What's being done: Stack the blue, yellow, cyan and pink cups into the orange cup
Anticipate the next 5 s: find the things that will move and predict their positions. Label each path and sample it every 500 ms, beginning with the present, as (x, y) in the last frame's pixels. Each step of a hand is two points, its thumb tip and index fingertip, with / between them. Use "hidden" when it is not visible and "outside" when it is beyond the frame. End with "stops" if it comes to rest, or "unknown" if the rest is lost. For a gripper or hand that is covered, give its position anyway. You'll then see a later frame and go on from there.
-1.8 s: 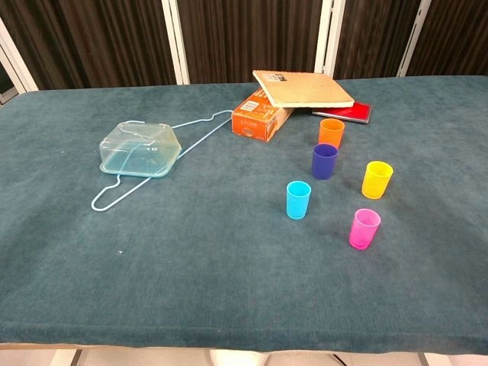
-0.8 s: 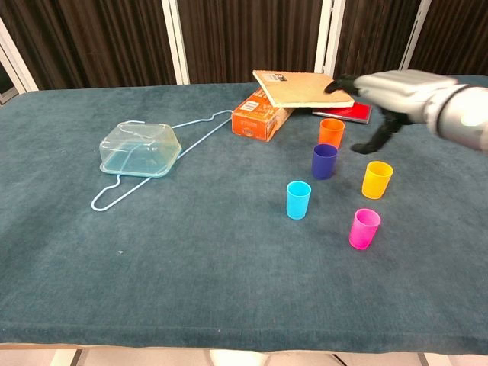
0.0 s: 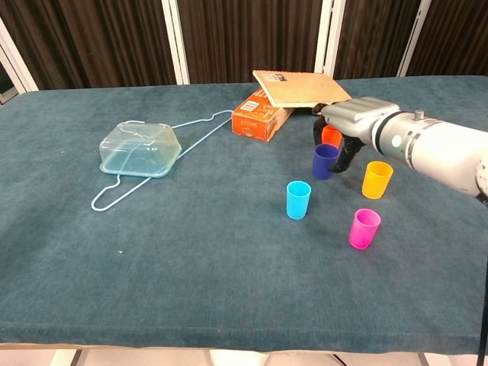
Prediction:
dark blue cup: (325, 162) (332, 109) (337, 113) (334, 127) (331, 136) stops
yellow cup: (377, 180) (377, 180) (377, 180) (377, 180) (377, 180) (377, 180) (375, 174) (356, 117) (340, 110) (332, 126) (331, 134)
right robot hand: (330, 169)/(318, 146) (335, 116)/(329, 93) (339, 122)/(334, 97) (339, 127)/(326, 85) (377, 161)/(347, 112) (392, 188)/(368, 157) (382, 182)/(370, 158) (360, 126)/(355, 102) (342, 118)/(341, 95) (328, 127)/(319, 88) (325, 170)/(300, 123)

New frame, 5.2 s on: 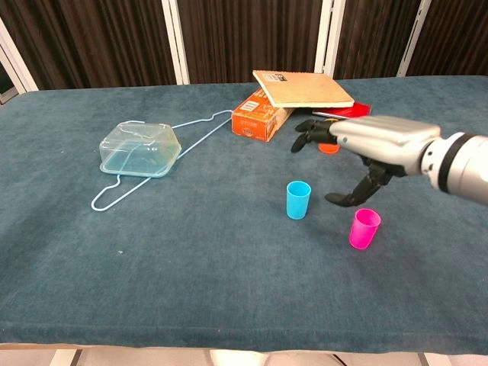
cyan cup: (298, 200) (298, 198) (304, 173) (342, 91) (338, 108) (331, 133) stops
pink cup: (364, 229) (364, 229) (364, 229) (364, 229) (364, 229) (364, 229) (364, 229) (364, 229) (364, 229) (363, 214) (355, 139)
right robot hand: (326, 197)/(294, 151) (306, 207)/(287, 180) (306, 181)/(299, 158) (340, 98)/(340, 75) (337, 114)/(336, 91) (329, 121)/(319, 75) (369, 215)/(328, 163) (379, 239)/(342, 204) (372, 237)/(348, 215) (366, 224)/(348, 206) (354, 148)/(345, 132)

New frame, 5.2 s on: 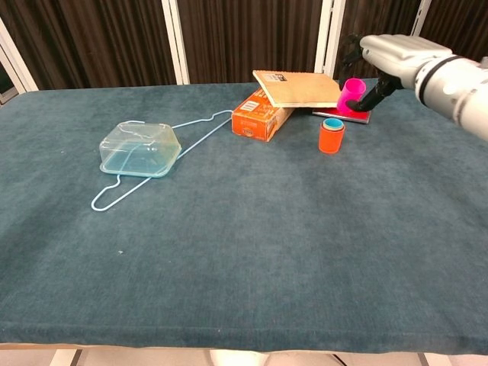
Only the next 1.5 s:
pink cup: (351, 96) (341, 108) (334, 122) (332, 133)
right robot hand: (348, 104)/(342, 88) (337, 114)/(334, 99) (342, 129)/(333, 103) (385, 144)/(361, 83)

